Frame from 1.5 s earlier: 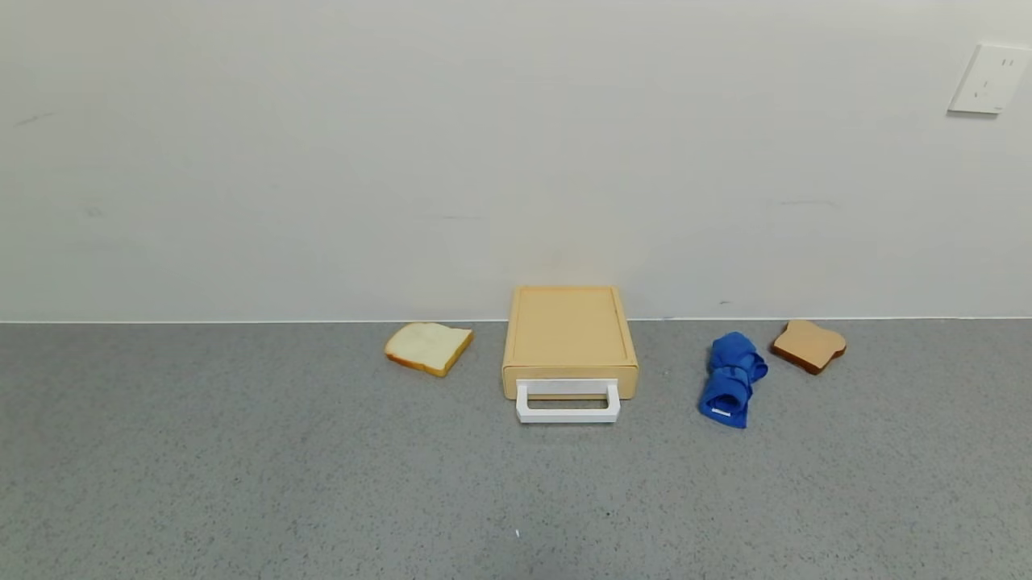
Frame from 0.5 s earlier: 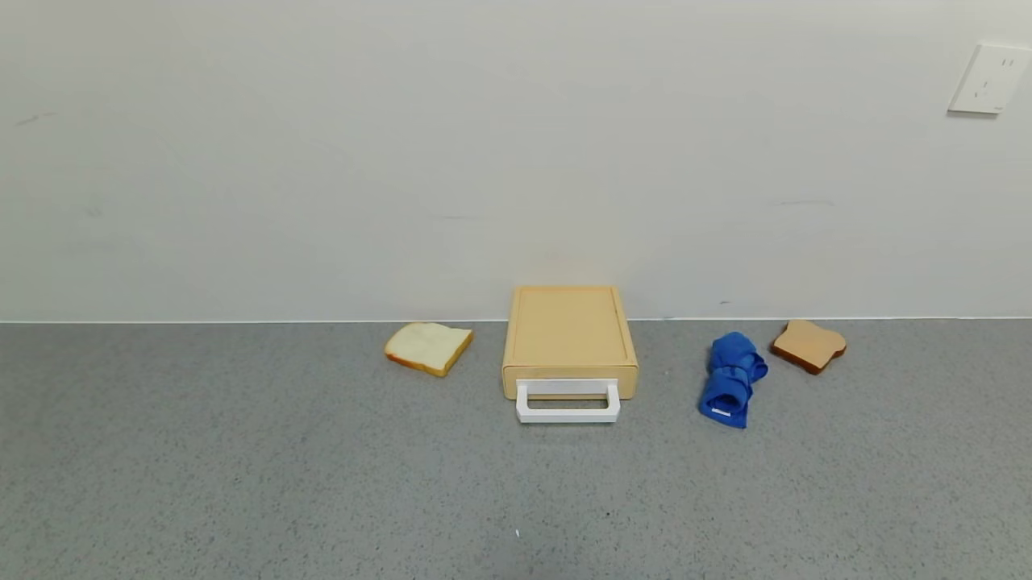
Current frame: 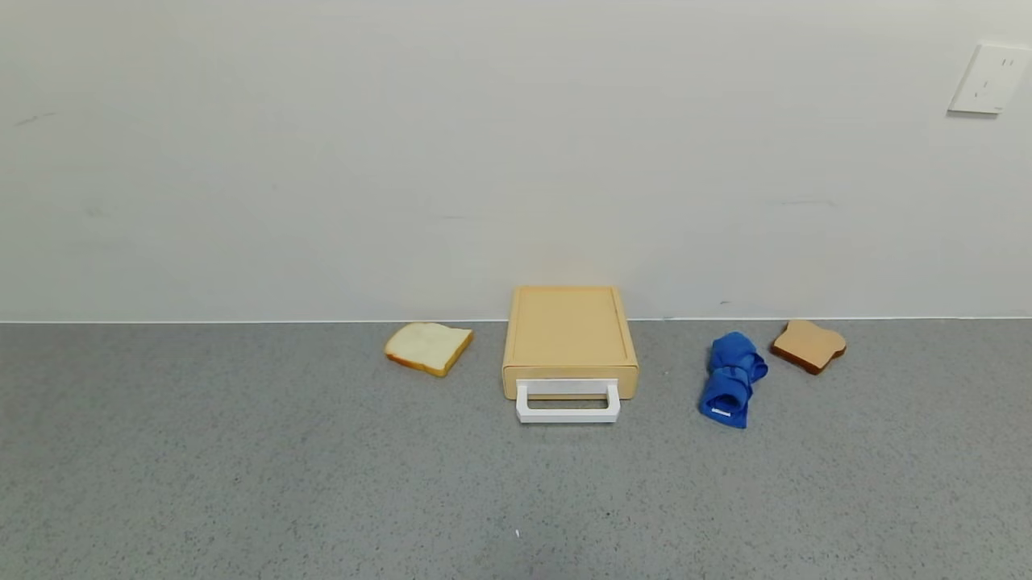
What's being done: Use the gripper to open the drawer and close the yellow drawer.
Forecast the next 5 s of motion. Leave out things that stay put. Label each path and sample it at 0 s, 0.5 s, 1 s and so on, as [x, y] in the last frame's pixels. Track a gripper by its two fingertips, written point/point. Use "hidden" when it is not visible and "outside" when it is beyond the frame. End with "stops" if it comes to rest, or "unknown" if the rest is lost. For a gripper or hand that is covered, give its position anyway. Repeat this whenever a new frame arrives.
robot's left gripper: outside outside outside/[78, 530] [145, 390]/[239, 434] [305, 356]/[383, 399] [370, 381]/[402, 401] [404, 394]/[408, 397] [470, 408]/[473, 410] [531, 396]/[536, 397] [550, 392]/[554, 392] [548, 398]/[552, 397]

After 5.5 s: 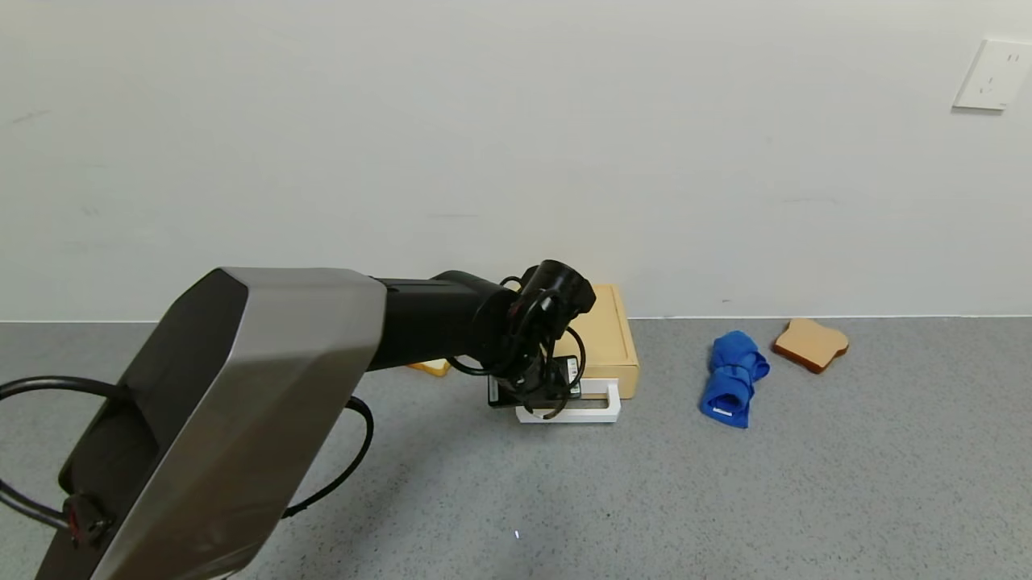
yellow drawer with white handle: [569, 354] [570, 355] [570, 356] [571, 360] [573, 372] [574, 384] [575, 399] [577, 412] [578, 424] [580, 434] [581, 443]
robot's left gripper: [543, 399]/[547, 399] [545, 399]/[548, 399] [547, 405]/[550, 405] [550, 420]/[553, 420] [551, 440]/[555, 440] [551, 458]/[555, 457] [555, 482]/[559, 481] [554, 505]/[559, 505] [555, 523]/[559, 523] [553, 546]/[558, 545] [555, 535]/[560, 534]

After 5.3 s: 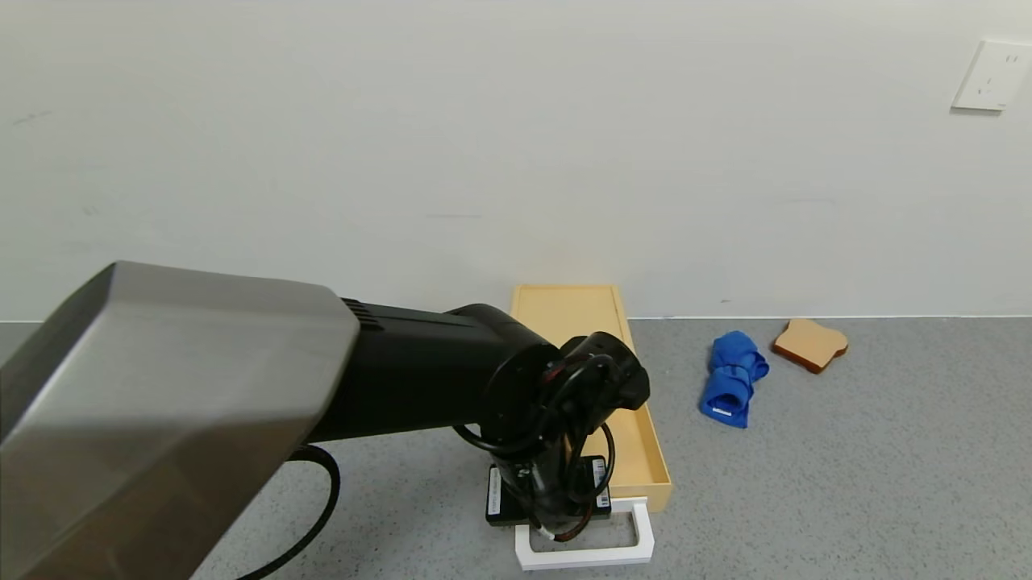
robot's left gripper: [556, 523]/[561, 523] [542, 495]/[548, 495] [511, 429]/[515, 429] [482, 412]/[486, 413] [480, 415]/[484, 416] [505, 433]/[510, 434] [529, 471]/[534, 471] [549, 515]/[555, 515] [556, 526]/[561, 526] [558, 530]/[562, 530] [558, 516]/[563, 516]

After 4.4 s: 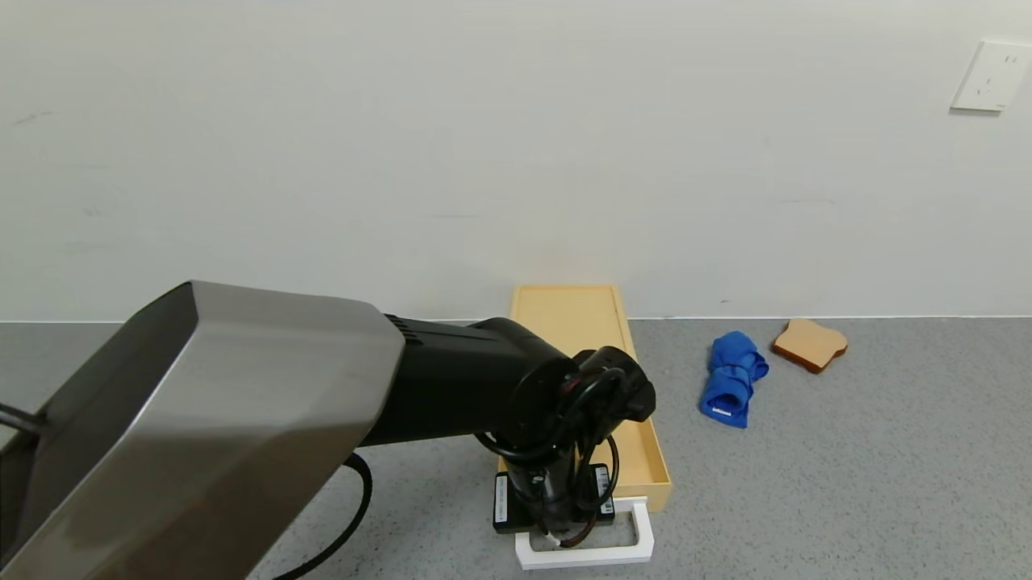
yellow drawer with white handle: [582, 449] [580, 444] [579, 438] [576, 425] [574, 412] [572, 404] [572, 394] [572, 387] [572, 378] [570, 367] [569, 359]
robot's left gripper: [557, 530]/[562, 530] [557, 519]/[561, 519] [556, 500]/[560, 500] [556, 480]/[560, 480] [554, 464]/[558, 464] [553, 452]/[557, 452] [561, 433]/[565, 433] [562, 427]/[566, 427] [565, 408]/[568, 408] [567, 393]/[571, 393] [569, 381]/[573, 381]

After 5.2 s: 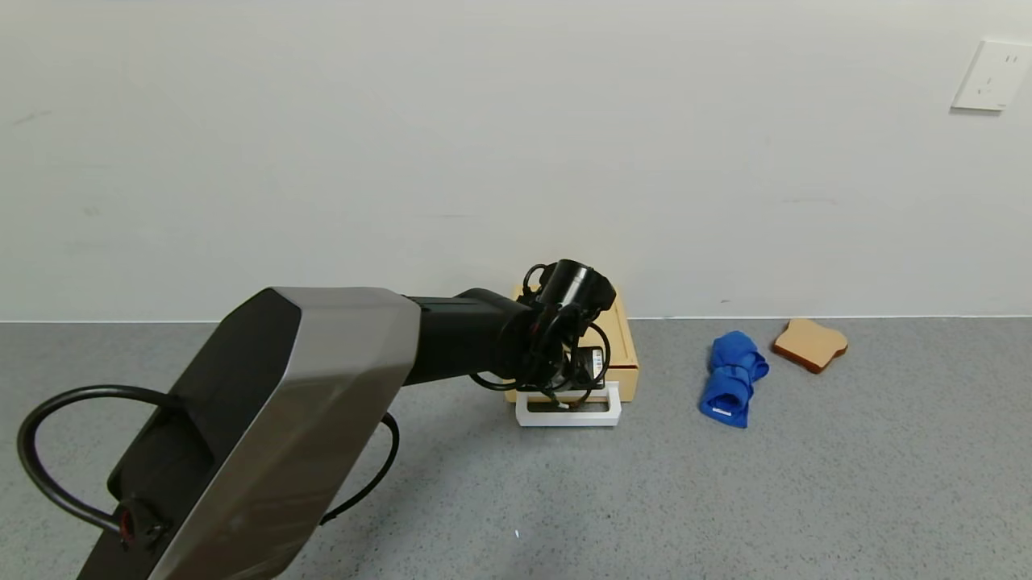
robot's left gripper: [570, 379]/[573, 379] [566, 376]/[570, 376] [568, 375]/[572, 375] [562, 372]/[566, 372] [509, 392]/[532, 400] [429, 371]/[483, 398] [350, 375]/[417, 413] [234, 391]/[319, 426] [76, 436]/[182, 476] outside/[13, 548] outside

